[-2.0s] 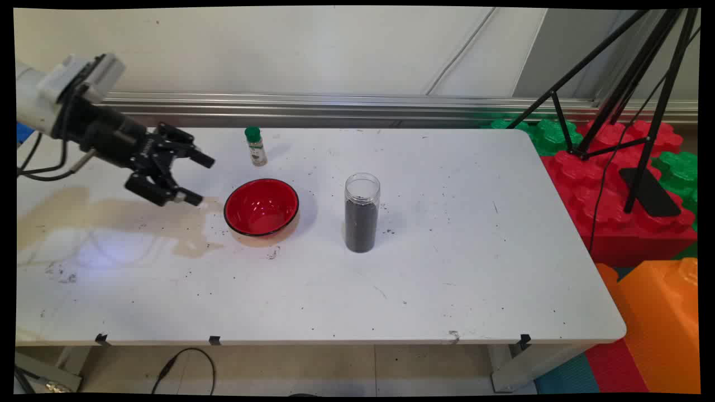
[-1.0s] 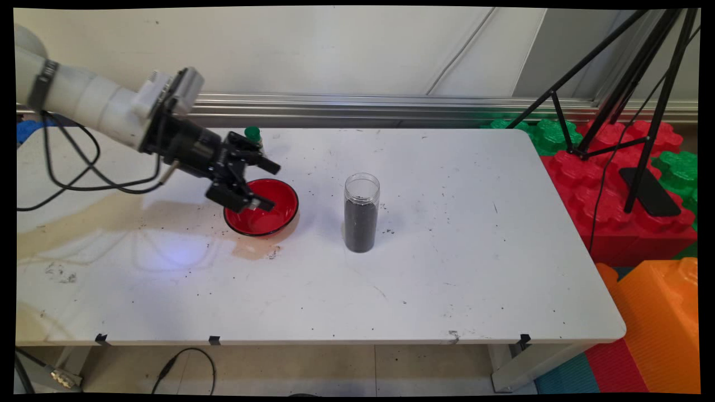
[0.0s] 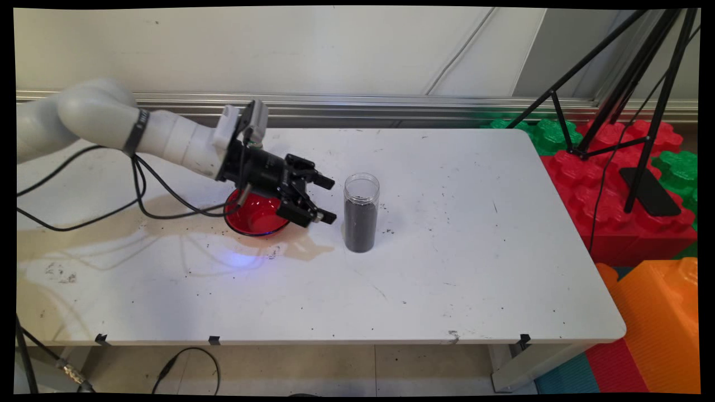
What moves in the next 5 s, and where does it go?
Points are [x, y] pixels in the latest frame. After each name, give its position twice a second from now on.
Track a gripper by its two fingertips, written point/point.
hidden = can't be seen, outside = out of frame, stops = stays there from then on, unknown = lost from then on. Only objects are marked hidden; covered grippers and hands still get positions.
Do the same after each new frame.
clear jar of black seeds: [361, 213] [361, 213] [361, 213] [361, 213] [362, 212] [363, 211] [359, 207] [353, 189] [343, 165] [332, 141] [321, 126]
robot gripper: [333, 185]/[335, 220] [344, 192]/[348, 227] [355, 192]/[358, 228] [362, 194]/[365, 227] [365, 197]/[368, 224] [367, 199]/[370, 222] [364, 194]/[366, 218] [358, 178]/[360, 201] [347, 155]/[349, 178] [335, 132]/[338, 155] [323, 118]/[326, 140]

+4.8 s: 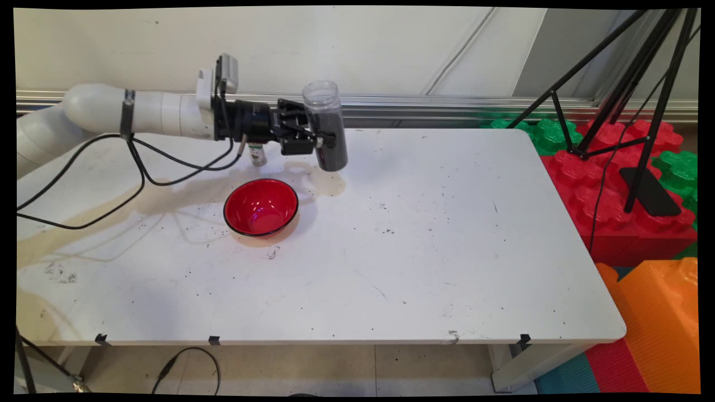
clear jar of black seeds: [326, 126] [314, 125] [301, 125] [289, 124] [283, 125] [277, 127] [274, 133] [272, 139] [270, 143] stops
robot gripper: [328, 118]/[332, 141] [316, 117]/[318, 140] [303, 115]/[304, 138] [290, 114]/[291, 138] [287, 115]/[288, 140] [283, 116]/[284, 143] [281, 120]/[282, 148] [280, 124]/[278, 152] [279, 129]/[276, 153] stops

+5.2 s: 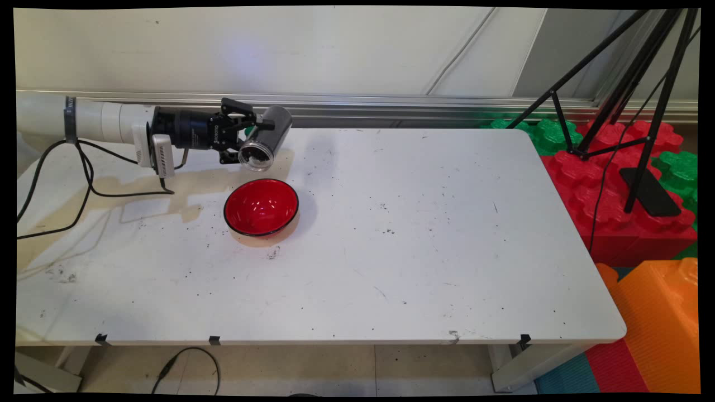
clear jar of black seeds: [265, 138] [263, 132] [261, 128] [260, 124] [261, 121] [261, 118] stops
robot gripper: [274, 126]/[271, 147] [272, 121]/[269, 141] [270, 117]/[268, 136] [269, 114]/[267, 131] [270, 113]/[267, 128] [270, 111]/[267, 124] stops

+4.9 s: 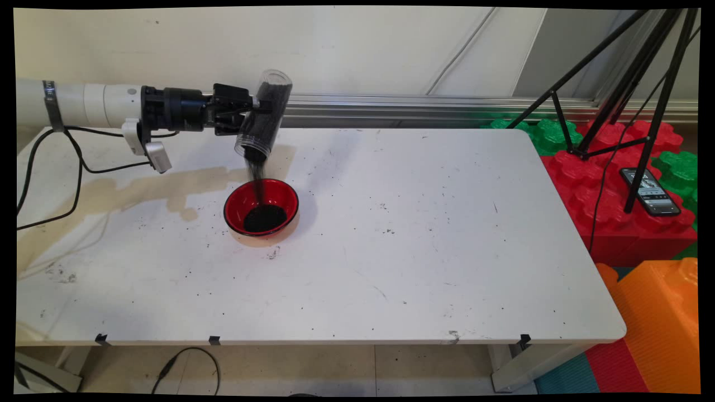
clear jar of black seeds: [264, 115] [264, 118] [265, 119] [265, 119] [263, 115] [261, 110] [262, 101] [267, 94] [274, 89] [286, 92] [306, 107]
robot gripper: [273, 108]/[269, 122] [273, 107]/[271, 123] [275, 107]/[273, 125] [275, 105]/[272, 127] [273, 99]/[271, 125] [271, 93]/[271, 123] [272, 86]/[273, 116] [274, 82]/[277, 110] [279, 81]/[283, 106] [291, 85]/[294, 107] [311, 100]/[314, 120]

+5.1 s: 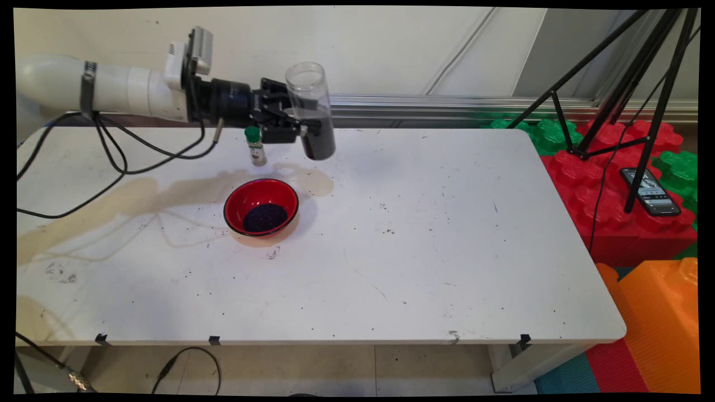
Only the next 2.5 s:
clear jar of black seeds: [312, 112] [334, 128] [351, 149] [358, 172] [356, 186] [350, 190]
robot gripper: [316, 105]/[320, 124] [339, 121]/[341, 140] [354, 142]/[356, 162] [362, 164]/[364, 184] [358, 177]/[359, 198] [355, 181]/[356, 203]

